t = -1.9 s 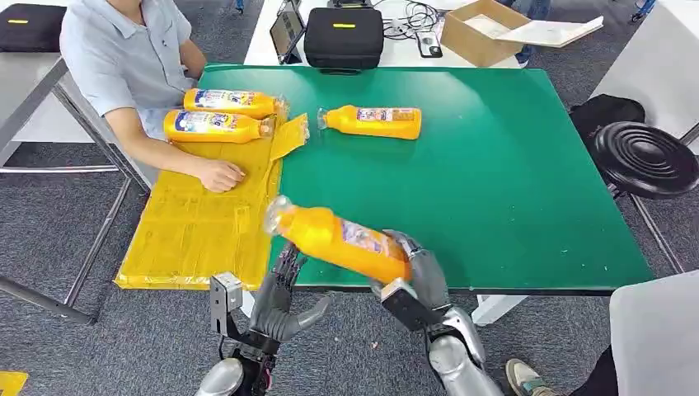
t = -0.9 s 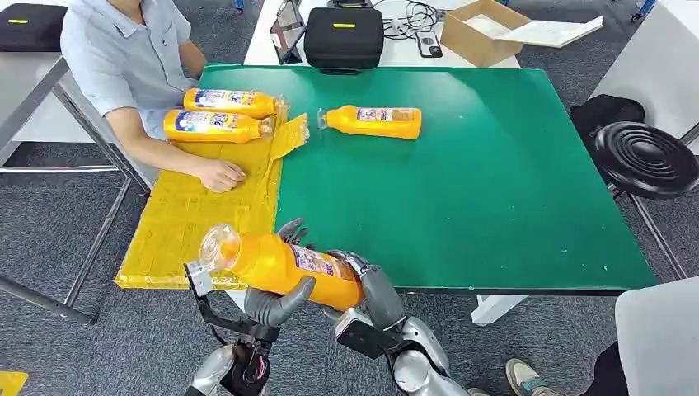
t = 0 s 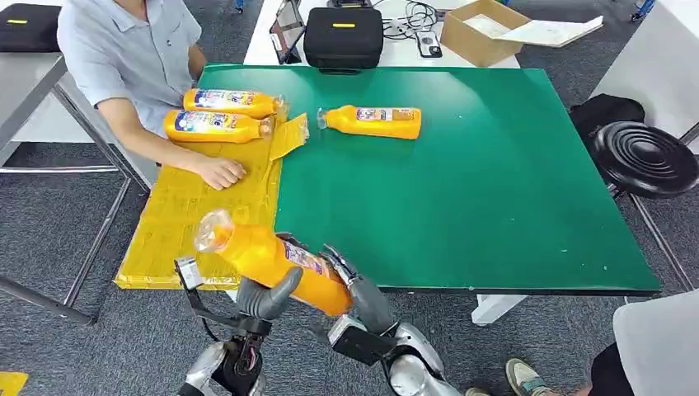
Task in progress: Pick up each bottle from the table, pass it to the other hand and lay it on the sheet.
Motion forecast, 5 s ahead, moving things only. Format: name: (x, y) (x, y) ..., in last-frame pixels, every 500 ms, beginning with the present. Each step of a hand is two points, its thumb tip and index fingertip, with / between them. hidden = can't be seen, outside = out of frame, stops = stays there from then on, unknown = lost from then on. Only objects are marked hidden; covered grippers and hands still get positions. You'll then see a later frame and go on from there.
orange detergent bottle: (277, 265) (208, 237) (221, 231) (235, 225) (236, 224) (238, 226) (243, 228) (243, 228) (241, 227) (238, 226) (230, 203)
orange detergent bottle: (372, 121) (372, 121) (372, 121) (372, 121) (372, 121) (372, 121) (374, 122) (376, 122) (378, 157) (380, 214) (381, 237)
white and black handheld device: hidden hidden hidden (588, 163) (595, 162) (601, 156) hidden hidden hidden hidden hidden
left robot hand: (299, 269)/(286, 234) (247, 244)/(186, 240) (252, 241)/(217, 224) (258, 238)/(248, 208) (253, 239)/(254, 202) (266, 239)/(260, 195) (285, 231)/(267, 179) (295, 214)/(265, 157) (284, 218)/(232, 161) (257, 236)/(178, 182) (255, 242)/(170, 189)
right robot hand: (318, 316)/(324, 245) (368, 312)/(383, 235) (372, 304)/(379, 227) (376, 295)/(375, 219) (376, 291)/(371, 217) (374, 288)/(369, 215) (375, 289)/(373, 216) (378, 292)/(378, 221) (388, 291)/(400, 221) (404, 287)/(432, 217) (408, 278)/(440, 214)
human hand on the left: (241, 166)/(242, 176) (203, 155)/(196, 165) (195, 157)/(190, 166) (187, 159)/(184, 167) (183, 159)/(182, 167) (184, 159)/(184, 168) (229, 148)/(233, 154) (302, 127)/(315, 131) (317, 150)/(331, 157) (295, 201)/(303, 216) (269, 203)/(274, 221)
human hand on the right: outside (697, 209)/(688, 224) (657, 169)/(626, 190) (618, 130)/(564, 155) (611, 113)/(546, 141) (621, 107)/(552, 136) outside outside outside outside outside

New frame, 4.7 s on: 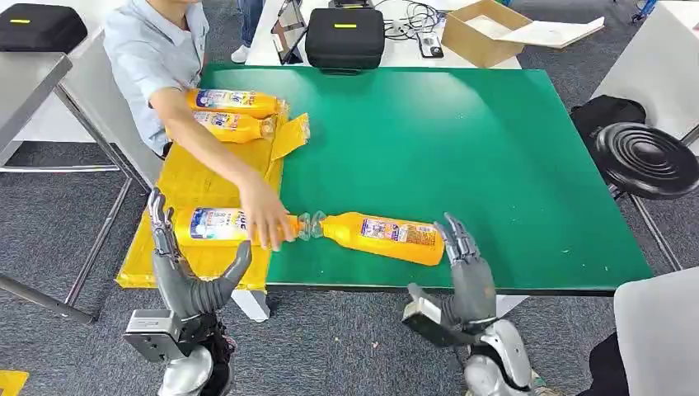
orange detergent bottle: (237, 225) (226, 189) (214, 152) stops
orange detergent bottle: (381, 236) (380, 237) (379, 237) (379, 236) (379, 234) (379, 232) (380, 224) (375, 201) (331, 219) (288, 238) (267, 245)
white and black handheld device: hidden hidden (676, 101) (663, 108) (650, 115) (653, 105) (675, 75) hidden hidden hidden hidden
left robot hand: (247, 243)/(156, 190) (260, 242)/(179, 188) (274, 241)/(202, 185) (282, 241)/(215, 182) (290, 241)/(227, 179) (296, 241)/(236, 177) (290, 241)/(231, 182) (267, 243)/(208, 203) (283, 260)/(240, 206) (300, 278)/(273, 208) (301, 270)/(280, 206)
right robot hand: (411, 286)/(446, 216) (406, 273)/(437, 213) (402, 261)/(428, 211) (401, 259)/(428, 210) (400, 256)/(428, 209) (400, 253)/(427, 211) (402, 251)/(424, 215) (397, 249)/(418, 208) (366, 265)/(381, 216) (335, 280)/(343, 224) (313, 290)/(320, 232)
human hand on the left: (286, 221)/(292, 240) (258, 190)/(262, 208) (230, 160)/(232, 177) (219, 174)/(218, 188) (208, 187)/(204, 198) (201, 196)/(196, 205) (201, 196)/(196, 205) (197, 194)/(193, 203) (181, 183)/(179, 193) (166, 172)/(165, 183) (163, 169)/(164, 180)
human hand on the right: outside outside (678, 106)/(631, 97) (662, 116)/(624, 105) (645, 125)/(617, 113) (651, 112)/(625, 103) (680, 74)/(649, 74) outside outside outside outside

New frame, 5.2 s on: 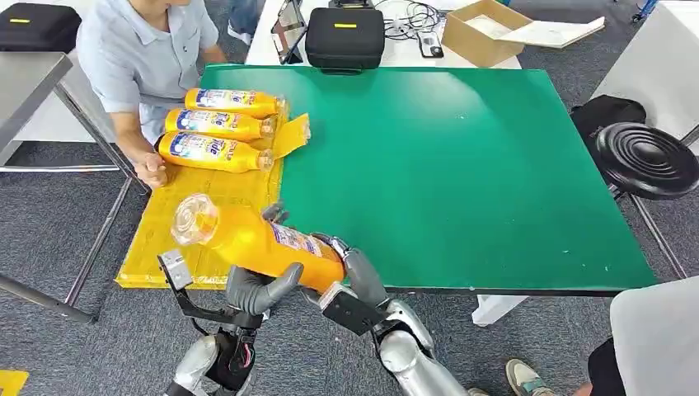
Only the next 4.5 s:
orange detergent bottle: (262, 246) (259, 244) (255, 244) (219, 242) (238, 233) (267, 233) (269, 232) (275, 233) (280, 232) (286, 231)
white and black handheld device: hidden hidden hidden hidden (595, 170) (570, 172) (588, 163) (624, 137) hidden hidden
left robot hand: (300, 265)/(281, 205) (290, 260)/(271, 217) (287, 258)/(260, 225) (254, 256)/(208, 234) (250, 249)/(229, 215) (273, 246)/(273, 209) (278, 245)/(280, 205) (291, 245)/(289, 200) (303, 241)/(291, 188) (314, 237)/(291, 173)
right robot hand: (306, 293)/(313, 234) (298, 313)/(308, 238) (315, 317)/(321, 241) (371, 314)/(374, 250) (395, 306)/(397, 247) (388, 295)/(383, 237) (380, 291)/(374, 235) (382, 289)/(378, 236) (385, 293)/(383, 241) (389, 298)/(388, 248)
human hand on the left: (163, 168)/(164, 179) (161, 168)/(163, 179) (161, 167)/(163, 179) (161, 167)/(164, 179) (142, 170)/(153, 181) (161, 174)/(153, 186) (165, 180)/(154, 191) (166, 180)/(156, 191) (158, 173)/(150, 186) (146, 163)/(142, 179)
human hand on the right: outside outside outside (695, 205)/(676, 223) (635, 152)/(585, 161) (590, 135)/(532, 141) (610, 126)/(545, 135) (653, 93)/(576, 112) outside outside

